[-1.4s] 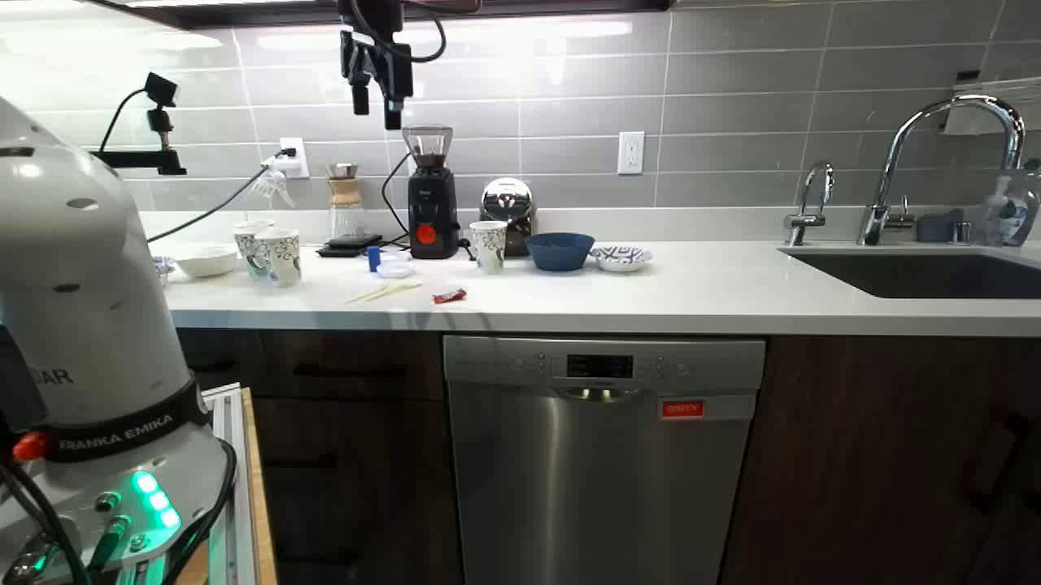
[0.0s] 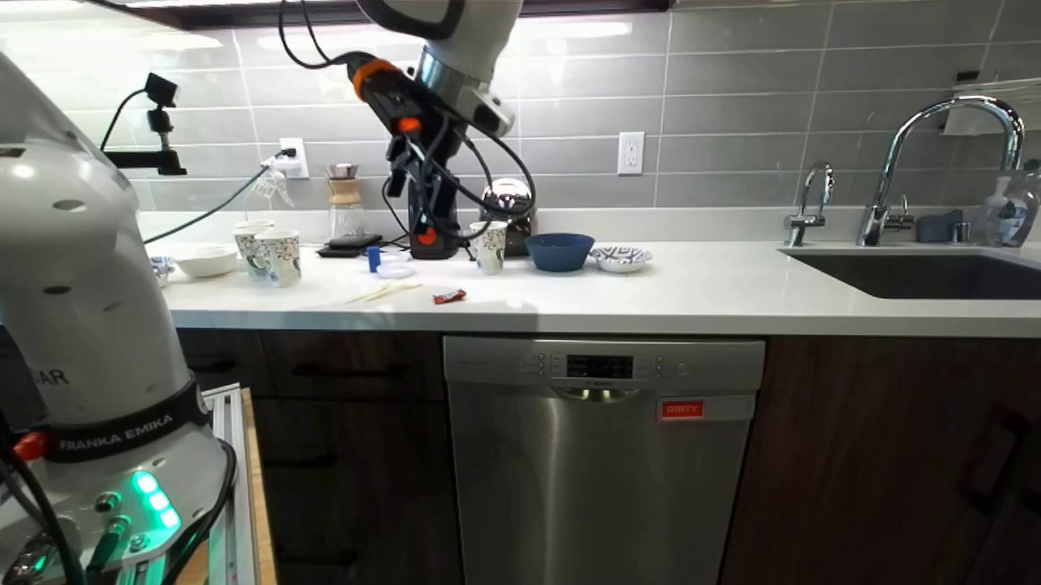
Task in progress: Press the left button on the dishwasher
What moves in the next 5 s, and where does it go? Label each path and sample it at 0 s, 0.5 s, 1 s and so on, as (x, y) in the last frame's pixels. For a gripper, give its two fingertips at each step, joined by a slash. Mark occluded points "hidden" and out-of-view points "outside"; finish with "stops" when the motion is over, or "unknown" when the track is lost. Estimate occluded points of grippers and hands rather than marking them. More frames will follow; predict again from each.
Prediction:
gripper: (419, 234)/(395, 200) (471, 299)/(456, 278) (496, 318)/(489, 311) (494, 319)/(493, 319) (493, 353)/(493, 352) (517, 369)/(517, 368) (531, 370)/(531, 369) (540, 365)/(539, 365) stops

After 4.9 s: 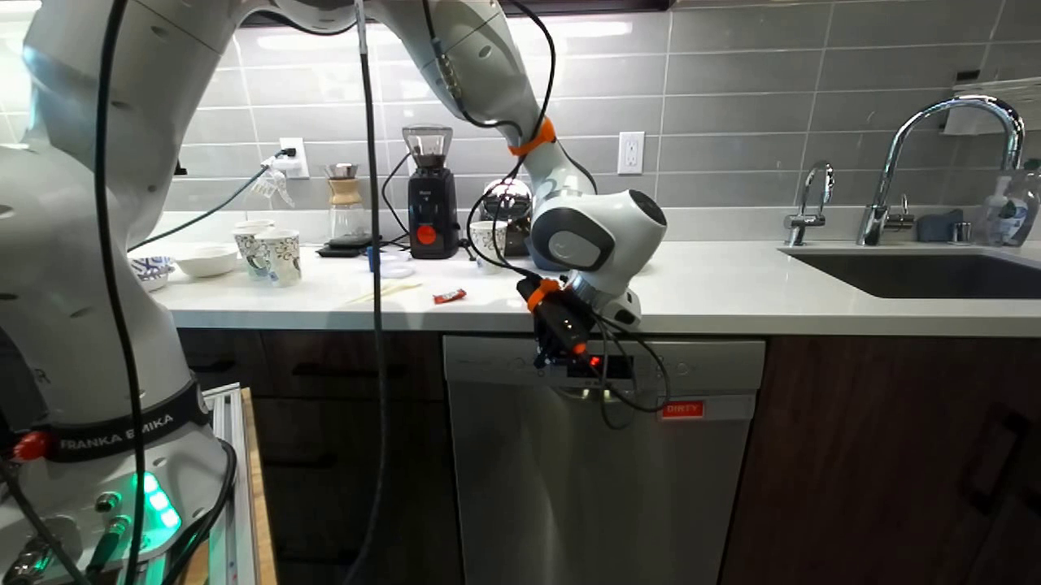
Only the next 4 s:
gripper: (539, 367)/(539, 367) (540, 365)/(540, 364) (538, 362)/(538, 362) (540, 363)/(540, 363) (539, 363)/(538, 362) (539, 365)/(539, 365) (556, 336)/(555, 335) (571, 291)/(553, 282) (575, 266)/(533, 245)

